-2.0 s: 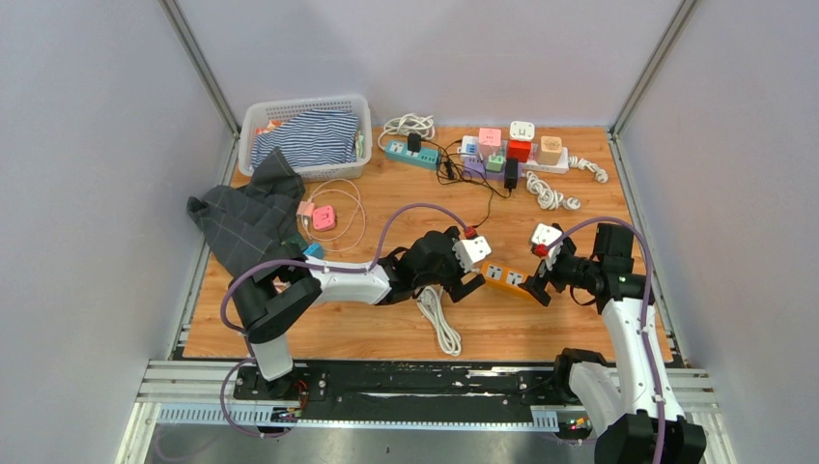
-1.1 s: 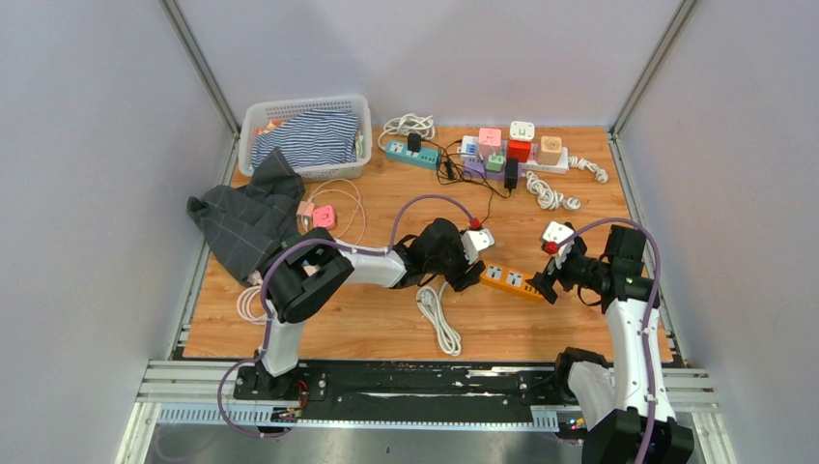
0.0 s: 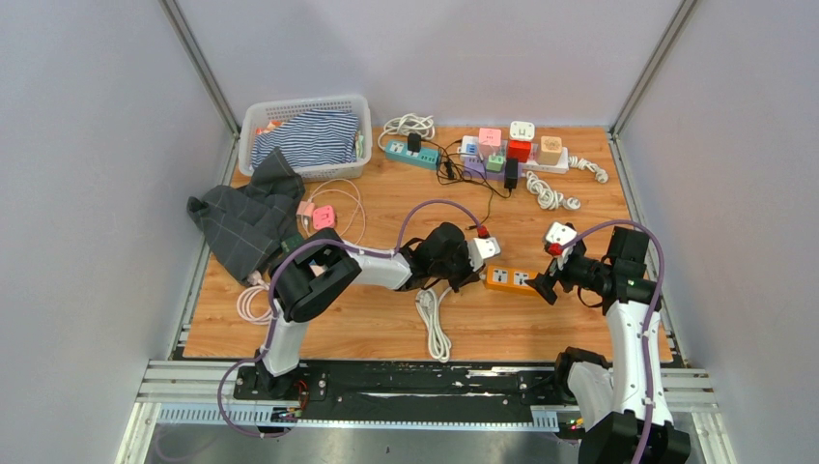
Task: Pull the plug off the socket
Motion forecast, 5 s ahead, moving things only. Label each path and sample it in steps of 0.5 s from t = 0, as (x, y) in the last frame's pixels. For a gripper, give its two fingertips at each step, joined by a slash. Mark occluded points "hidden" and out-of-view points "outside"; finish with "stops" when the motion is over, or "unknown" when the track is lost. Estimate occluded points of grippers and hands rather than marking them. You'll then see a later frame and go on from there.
orange power strip: (516, 281) (513, 279) (505, 268) (469, 252) (410, 235) (381, 229) (366, 230) (351, 231) (346, 232) (340, 231) (335, 235)
robot's left gripper: (480, 279)/(480, 280) (476, 279)/(476, 279) (465, 268)/(465, 269) (435, 258)/(435, 258) (394, 238)/(395, 238) (356, 235)/(356, 235) (336, 244)/(336, 244) (333, 246)/(334, 246) (328, 255)/(329, 255) (317, 259)/(317, 259) (309, 265)/(310, 263)
robot's right gripper: (525, 279)/(544, 246) (525, 280)/(544, 246) (524, 281)/(543, 248) (524, 281)/(543, 248) (523, 283)/(541, 250) (523, 284)/(540, 250) (522, 286)/(538, 253) (521, 288)/(537, 254) (521, 289)/(536, 254) (520, 293)/(534, 259) (519, 296)/(533, 262)

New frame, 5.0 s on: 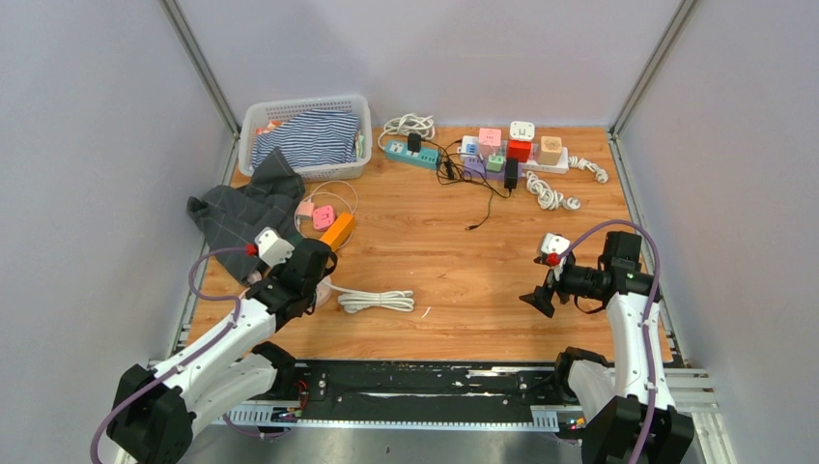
robot's left gripper: (309, 265)/(310, 263) (295, 274)/(313, 255) (316, 259)/(339, 243) (371, 240)/(394, 244) (388, 257)/(411, 276) (378, 255)/(404, 273) (363, 246)/(391, 266) (348, 249)/(379, 261) stops
robot's right gripper: (519, 296)/(533, 262) (519, 296)/(533, 261) (519, 293)/(533, 259) (532, 265)/(557, 239) (538, 256)/(568, 235) (547, 247)/(578, 230) (547, 218)/(571, 202) (514, 206)/(537, 189) (502, 184)/(527, 174) (505, 171)/(520, 166) (502, 174)/(519, 170)

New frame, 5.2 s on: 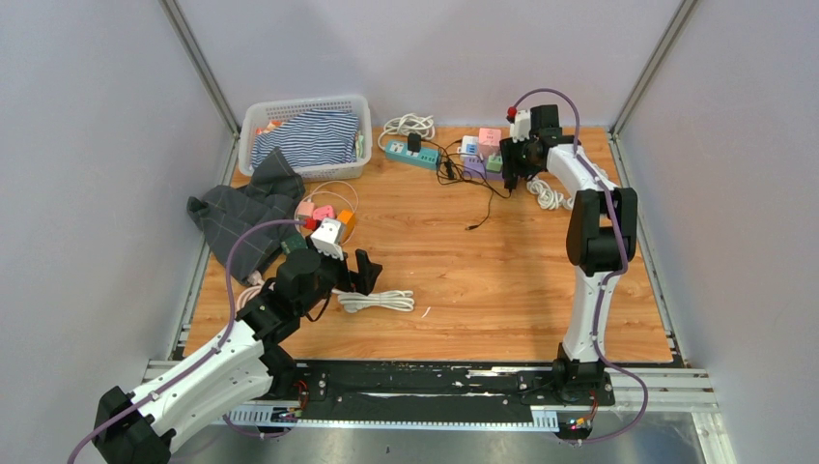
purple power strip: (493, 169) (493, 171) (490, 185) (485, 231) (477, 260) (468, 276) (463, 283) stops
black plug adapter: (511, 174) (512, 176) (514, 187) (514, 226) (507, 251) (497, 265) (493, 272) stops
robot's left gripper: (348, 254)/(381, 265) (347, 252)/(380, 263) (346, 249)/(378, 261) (360, 251)/(388, 269) (397, 275)/(413, 306) (402, 281)/(421, 311) (421, 303)/(441, 334) (436, 291)/(459, 322) (412, 298)/(434, 332) (410, 297)/(433, 329) (418, 301)/(441, 333)
robot's right gripper: (503, 176)/(518, 172) (507, 178)/(518, 176) (512, 195)/(521, 192) (518, 227)/(526, 222) (507, 265)/(514, 258) (490, 285)/(502, 272) (494, 280)/(507, 261) (504, 271)/(512, 231) (516, 276)/(512, 240) (517, 255)/(510, 232) (518, 268)/(510, 245)

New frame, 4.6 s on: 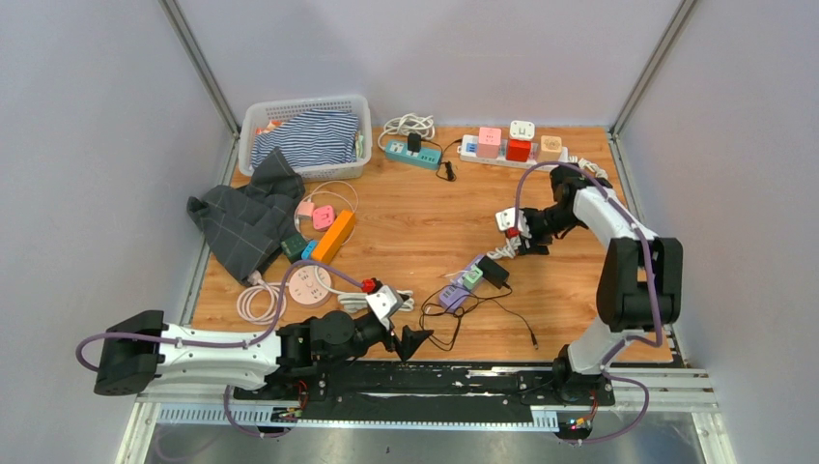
purple power strip: (463, 283) (463, 284) (462, 295) (465, 300) stops
black plug adapter: (493, 272) (493, 273) (492, 290) (494, 300) stops
robot's left gripper: (410, 297)/(433, 329) (419, 301)/(441, 333) (426, 304)/(445, 338) (447, 303)/(461, 344) (453, 301)/(463, 340) (452, 295)/(461, 330) (459, 288)/(473, 313) (463, 293)/(476, 315) (460, 286)/(476, 311) (467, 287)/(480, 310) (471, 293)/(476, 301)
robot's right gripper: (517, 255)/(510, 232) (518, 268)/(510, 245) (523, 284)/(517, 266) (531, 314)/(529, 285) (525, 283)/(535, 243) (513, 293)/(528, 259) (515, 292)/(531, 259) (515, 293)/(532, 260) (515, 293)/(532, 260) (515, 294)/(531, 261) (509, 297)/(524, 265)

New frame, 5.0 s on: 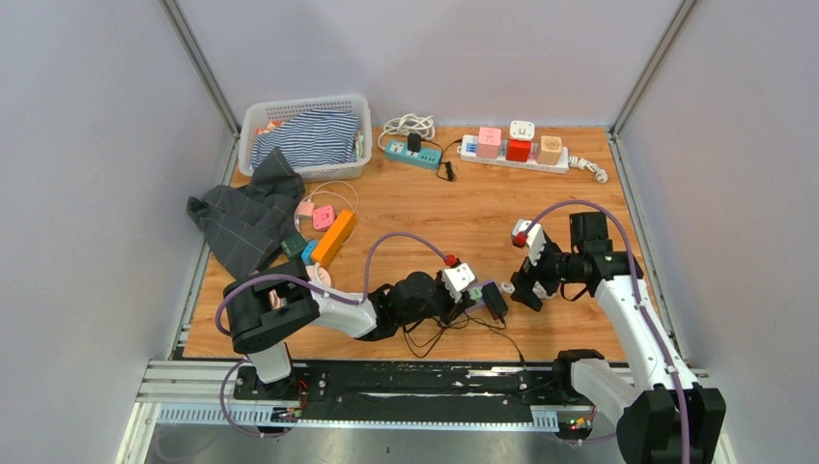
black plug adapter: (494, 300) (500, 295) (503, 292) (504, 290) stops
robot's left gripper: (471, 294)/(476, 301) (476, 289)/(482, 295) (480, 289)/(487, 294) stops
robot's right gripper: (511, 296)/(526, 265) (500, 301)/(513, 275) stops

